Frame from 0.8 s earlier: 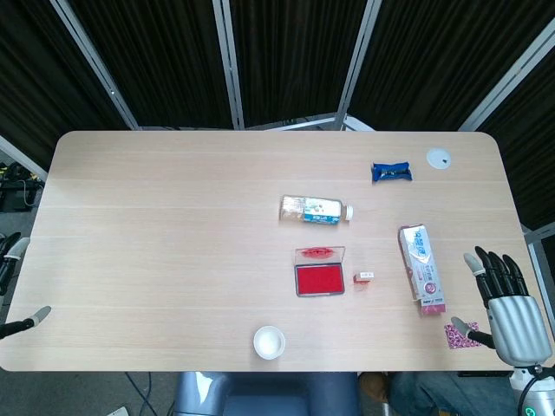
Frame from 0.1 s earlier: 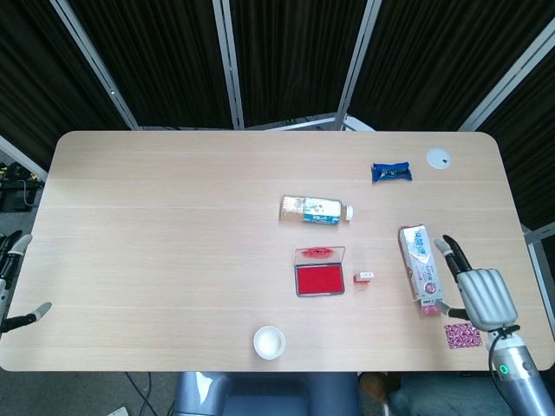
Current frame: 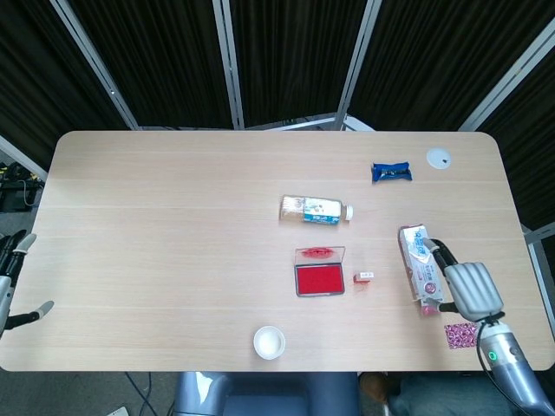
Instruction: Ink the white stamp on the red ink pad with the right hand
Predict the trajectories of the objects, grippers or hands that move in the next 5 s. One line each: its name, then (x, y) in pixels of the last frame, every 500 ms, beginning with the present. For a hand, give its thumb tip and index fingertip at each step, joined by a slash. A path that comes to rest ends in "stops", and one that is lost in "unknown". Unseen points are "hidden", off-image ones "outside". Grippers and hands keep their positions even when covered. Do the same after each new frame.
small white stamp: (363, 277) (363, 277) (363, 277) (363, 277) (363, 277) (356, 272) (334, 267) (326, 275) (321, 280) (323, 281) (339, 271)
left robot hand: (53, 302)/(35, 235) (59, 299)/(43, 233) (64, 296)/(49, 231) stops
right robot hand: (426, 300)/(423, 239) (393, 293)/(388, 251) (365, 287)/(358, 262) (360, 285)/(353, 266) (361, 282)/(358, 271) (353, 275)/(352, 266) (330, 271)/(328, 262) (323, 278)/(320, 269) (318, 283)/(315, 274) (321, 284)/(318, 275) (335, 274)/(334, 266)

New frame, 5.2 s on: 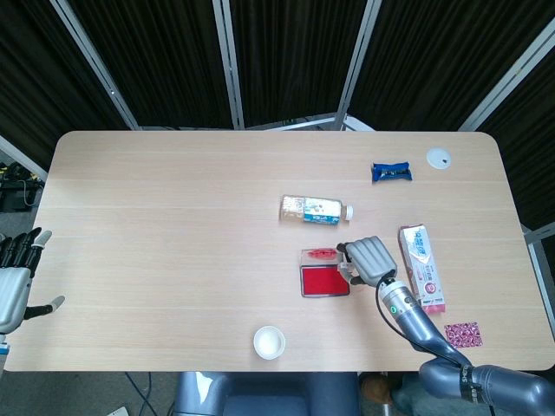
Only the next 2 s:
small white stamp: (346, 266) (372, 270) (374, 276) stops
right robot hand: (342, 270)/(341, 262) (368, 274)/(366, 267) (369, 278)/(369, 270) (372, 286)/(368, 270) (374, 281)/(370, 253)

